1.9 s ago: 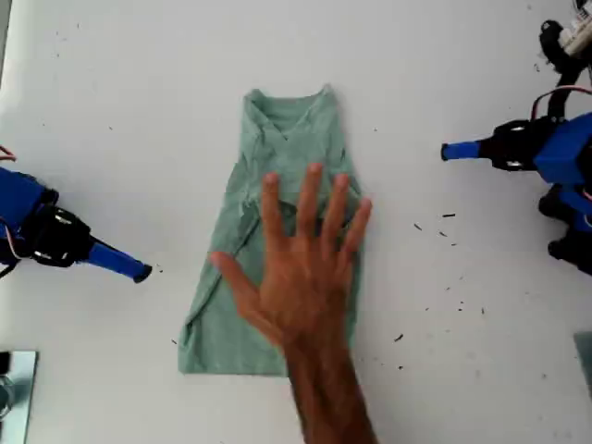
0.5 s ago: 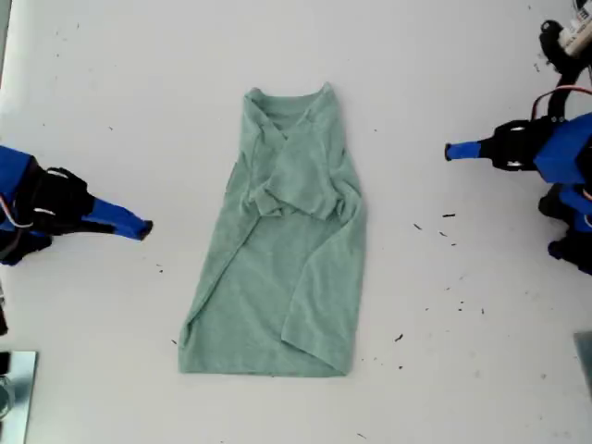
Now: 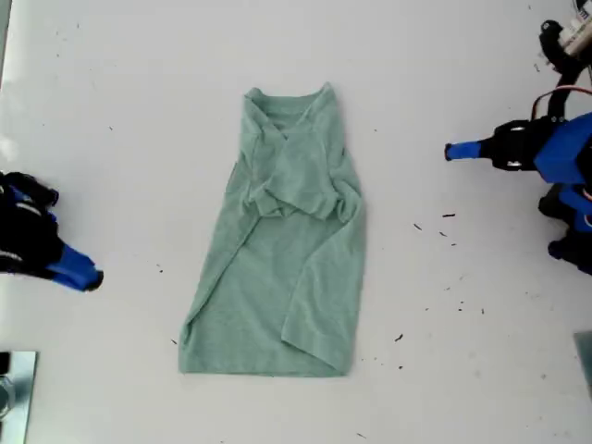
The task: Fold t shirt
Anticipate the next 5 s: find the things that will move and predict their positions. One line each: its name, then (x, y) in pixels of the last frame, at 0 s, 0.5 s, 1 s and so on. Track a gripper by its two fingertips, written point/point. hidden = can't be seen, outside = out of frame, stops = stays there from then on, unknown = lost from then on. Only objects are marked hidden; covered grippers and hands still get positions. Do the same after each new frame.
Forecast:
green t-shirt: (281, 252) (281, 252) (281, 252) (272, 253) (262, 254) (273, 252) (278, 246) (282, 241) stops
robot's left gripper: (94, 288)/(94, 288) (102, 334)/(134, 337) (155, 323)/(186, 328) (181, 321)/(188, 322) (170, 305)/(171, 305) (214, 311)/(215, 311) (252, 322)/(252, 322) (293, 324)/(310, 335) (194, 266)/(205, 269) (142, 251)/(142, 251) (143, 267)/(162, 267)
robot's right gripper: (470, 151)/(455, 151) (470, 151)/(455, 151) (470, 151)/(455, 151) (470, 151)/(455, 151) (470, 151)/(455, 151) (470, 151)/(455, 151) (470, 151)/(455, 151) (470, 151)/(455, 151) (470, 152)/(455, 151) (462, 168)/(455, 168) (423, 205)/(413, 207)

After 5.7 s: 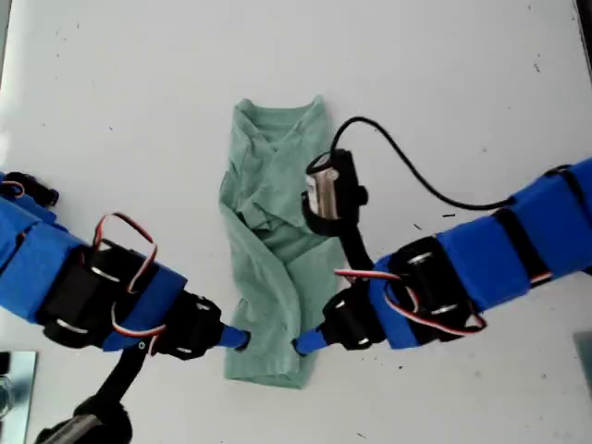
green t-shirt: (281, 241) (281, 241) (282, 257) (282, 269) (282, 239) (284, 196) (284, 196) (284, 196) (284, 196) (284, 196) (286, 192)
robot's left gripper: (209, 332)/(233, 343) (234, 334)/(257, 345) (258, 356)/(259, 356) (258, 385)/(259, 386) (277, 257)/(278, 257) (251, 154)/(274, 154) (165, 139)/(182, 131) (152, 193)/(155, 190) (155, 197)/(155, 196) (160, 203)/(161, 203) (160, 203)/(161, 203)
robot's right gripper: (342, 314)/(308, 335) (318, 329)/(288, 348) (316, 347)/(314, 349) (324, 371)/(322, 372) (314, 218)/(313, 219) (351, 115)/(313, 120) (479, 105)/(445, 96) (467, 170)/(456, 169) (393, 198)/(391, 199) (314, 293)/(313, 295) (315, 170)/(313, 172)

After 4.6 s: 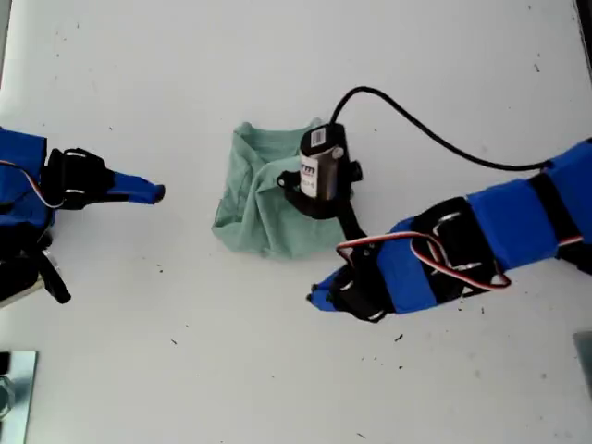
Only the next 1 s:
green t-shirt: (284, 196) (287, 191) (290, 185)
robot's left gripper: (160, 203)/(161, 203) (160, 203)/(161, 203) (154, 238)/(158, 238)
robot's right gripper: (313, 291)/(312, 293) (336, 117)/(333, 119) (417, 120)/(414, 121)

